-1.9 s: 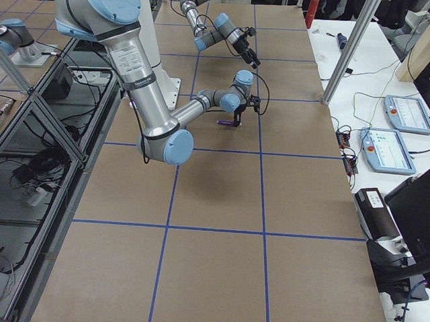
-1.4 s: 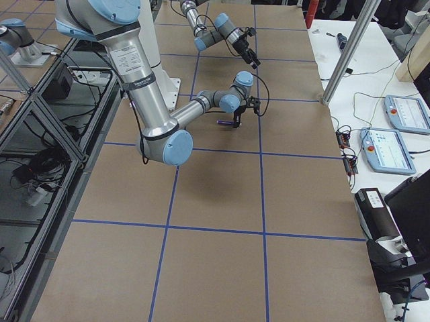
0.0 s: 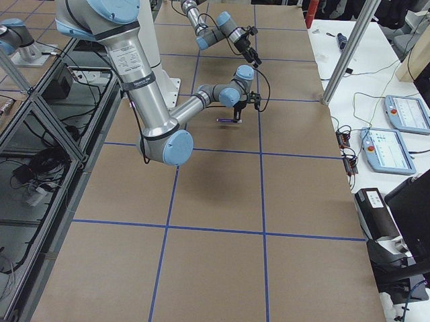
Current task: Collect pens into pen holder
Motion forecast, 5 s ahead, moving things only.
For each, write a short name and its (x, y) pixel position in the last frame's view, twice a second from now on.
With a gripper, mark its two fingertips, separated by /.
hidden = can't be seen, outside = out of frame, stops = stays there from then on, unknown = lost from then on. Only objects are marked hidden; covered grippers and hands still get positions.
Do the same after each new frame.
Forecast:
purple pen: (229, 121) (235, 112) (242, 100) (252, 84) (252, 79) (249, 78) (246, 77) (244, 82) (241, 87) (239, 92) (239, 92)
robot's left gripper: (261, 65)/(257, 68) (265, 58)/(262, 61) (267, 43)/(265, 46) (266, 33)/(264, 36) (265, 32)/(264, 36) (264, 33)/(263, 36) (264, 33)/(263, 37) (264, 33)/(263, 37) (264, 34)/(263, 38) (266, 30)/(266, 34) (269, 13)/(267, 19)
robot's right gripper: (235, 120)/(235, 122) (240, 114)/(240, 116) (248, 98)/(248, 101) (259, 80)/(259, 83) (256, 69)/(256, 71) (254, 70)/(254, 72) (250, 73)/(251, 75) (245, 77)/(246, 79) (244, 74)/(247, 78) (242, 67)/(248, 78) (253, 83)/(258, 94)

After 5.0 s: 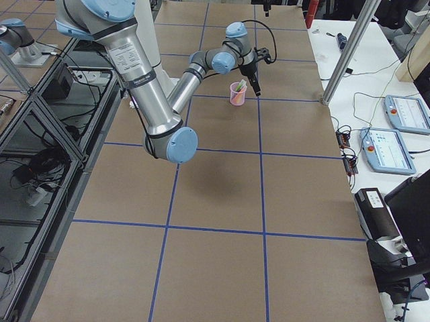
robot's left gripper: (269, 12)/(267, 18) outside/(261, 4) outside outside outside outside outside stops
robot's right gripper: (253, 85)/(259, 96) (256, 118)/(264, 130) (260, 145)/(265, 157) (263, 149)/(265, 165) (262, 164)/(263, 184) (254, 176)/(254, 198) (241, 192)/(241, 215) (237, 197)/(237, 221) stops

